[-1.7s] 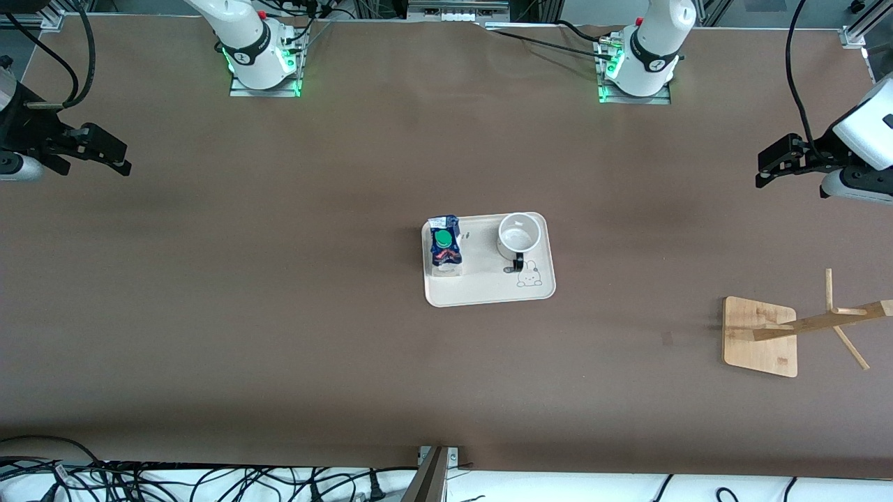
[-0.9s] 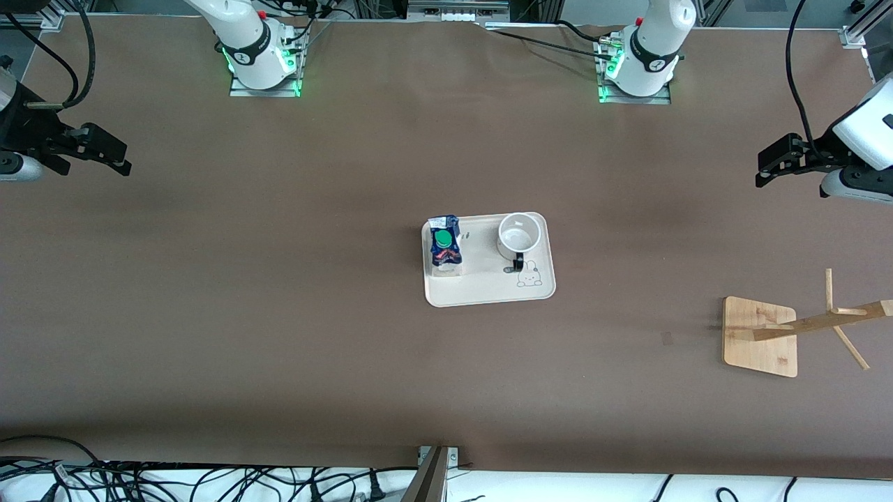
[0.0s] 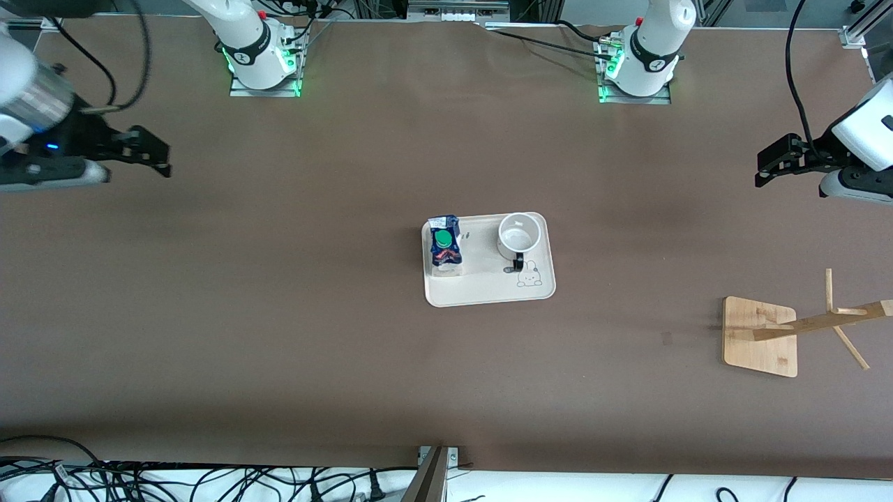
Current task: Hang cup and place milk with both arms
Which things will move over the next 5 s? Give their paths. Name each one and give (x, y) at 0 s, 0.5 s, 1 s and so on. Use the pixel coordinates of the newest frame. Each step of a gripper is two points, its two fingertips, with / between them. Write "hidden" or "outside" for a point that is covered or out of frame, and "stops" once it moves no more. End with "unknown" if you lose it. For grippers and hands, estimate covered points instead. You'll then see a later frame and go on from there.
blue and white milk carton: (445, 244) (445, 244) (445, 244) (445, 244) (444, 244) (438, 248) (386, 259) (294, 279) (255, 268) (247, 260) (247, 256)
robot's left gripper: (759, 182)/(818, 192) (758, 181)/(817, 191) (758, 181)/(816, 191) (757, 181)/(816, 191) (757, 181)/(816, 191) (757, 180)/(816, 190) (757, 179)/(816, 189) (742, 187)/(796, 197) (644, 218)/(694, 223) (536, 241)/(580, 240) (500, 243)/(540, 240)
robot's right gripper: (113, 177)/(168, 173) (276, 198)/(323, 189) (399, 210)/(443, 204) (416, 227)/(458, 221) (425, 236)/(459, 231) (432, 237)/(446, 235) (389, 242)/(403, 241) (281, 270)/(294, 268) (227, 260)/(241, 259) (229, 251)/(243, 250) (218, 251)/(248, 249)

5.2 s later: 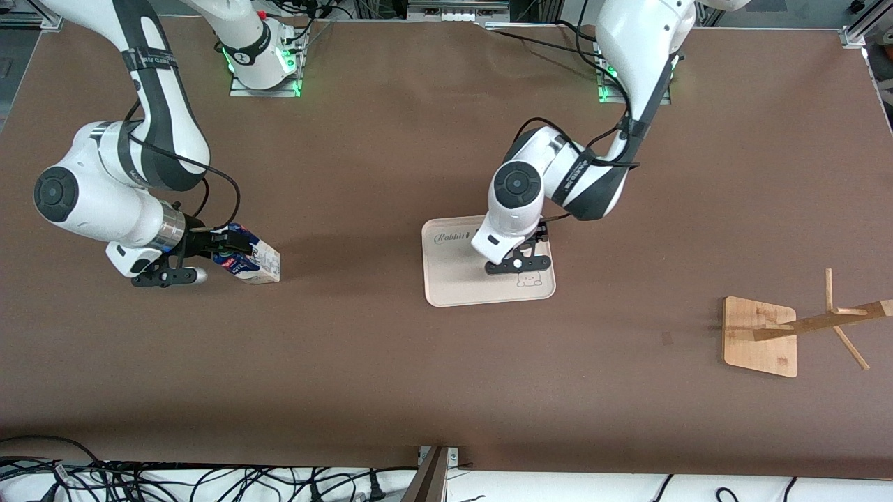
white smiley mug with black handle: (519, 238) (519, 238) (533, 241) (595, 250) (741, 274) (798, 278) (826, 279) (833, 280) (812, 316) (817, 319) (819, 325)
robot's left gripper: (491, 245)/(529, 241) (485, 241)/(506, 237) (501, 245)/(503, 245) (566, 254)/(568, 253) (715, 276)/(718, 275) (778, 281)/(780, 280) (799, 280)/(802, 280) (806, 282)/(809, 281) (817, 281)/(827, 279) (794, 269)/(836, 263) (776, 217)/(830, 217)
robot's right gripper: (211, 253)/(247, 251) (180, 255)/(221, 251) (116, 225)/(165, 220) (91, 200)/(143, 194) (93, 200)/(145, 194) (90, 199)/(143, 193) (88, 198)/(142, 192) (75, 197)/(131, 191) (64, 196)/(120, 192) stops

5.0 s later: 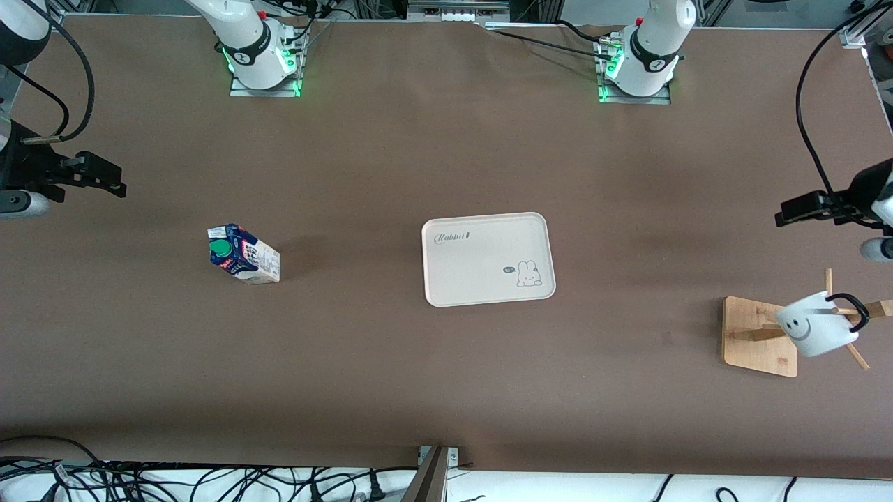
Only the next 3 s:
robot's left gripper: (779, 221)/(832, 220) (766, 204)/(824, 207) (766, 180)/(827, 187) stops

